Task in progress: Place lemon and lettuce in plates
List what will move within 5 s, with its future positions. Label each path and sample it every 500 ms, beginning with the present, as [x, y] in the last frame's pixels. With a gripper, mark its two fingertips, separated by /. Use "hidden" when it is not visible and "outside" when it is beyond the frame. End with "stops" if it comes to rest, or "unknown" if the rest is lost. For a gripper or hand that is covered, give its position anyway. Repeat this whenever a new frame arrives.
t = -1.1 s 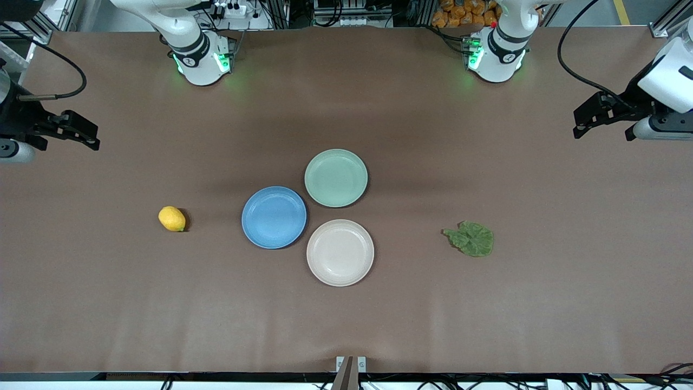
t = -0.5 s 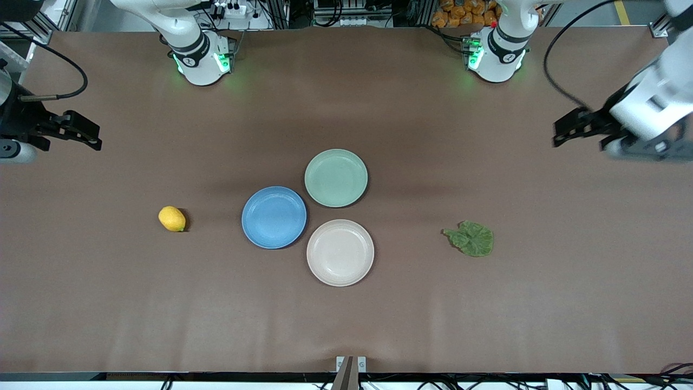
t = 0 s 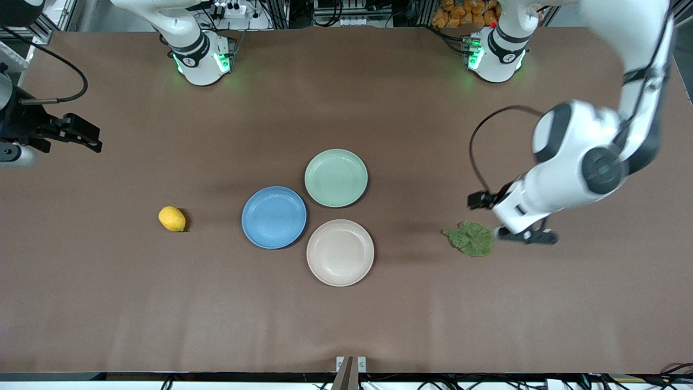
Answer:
yellow lemon: [172, 219] [172, 219] [172, 219] [172, 219] [172, 219] [173, 220] [175, 220] [214, 221] [245, 223] [259, 224] [263, 224]
green lettuce leaf: [470, 238] [470, 238] hidden hidden [420, 241] [377, 243] [350, 249] [343, 252] stops
robot's left gripper: [471, 209]/[505, 212] [457, 242]/[487, 246] [454, 240]/[479, 243] [460, 242]/[465, 242] [433, 247]/[435, 247] [364, 246]/[365, 246] [348, 242]/[354, 242] [354, 241]/[384, 243] [444, 212]/[486, 216] [533, 164]/[580, 166] [576, 146]/[623, 143]
robot's right gripper: [52, 148]/[99, 148] [50, 151]/[95, 151] [61, 173]/[103, 174] [123, 214]/[155, 214] [146, 222]/[175, 214] [157, 221]/[184, 212] [162, 220]/[182, 214] [200, 218]/[220, 217] [252, 217]/[270, 221] [246, 223]/[271, 228] [172, 225]/[204, 229]

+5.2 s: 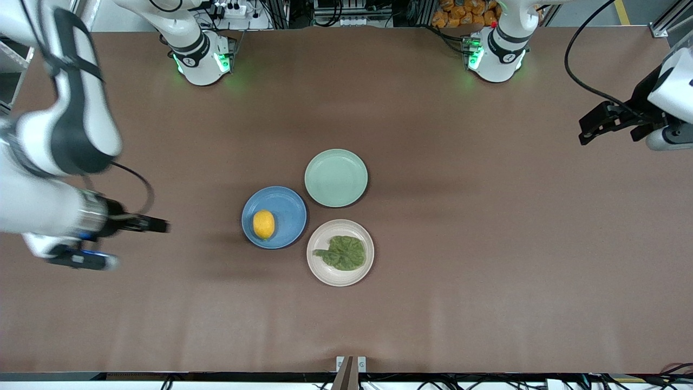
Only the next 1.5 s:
robot's left gripper: [583, 141]/[630, 137] [581, 126]/[628, 123] [579, 123]/[627, 120] [573, 120]/[621, 117]
robot's right gripper: [133, 223]/[167, 227] [45, 173]/[90, 176] [18, 141]/[65, 146] [35, 140]/[83, 141]

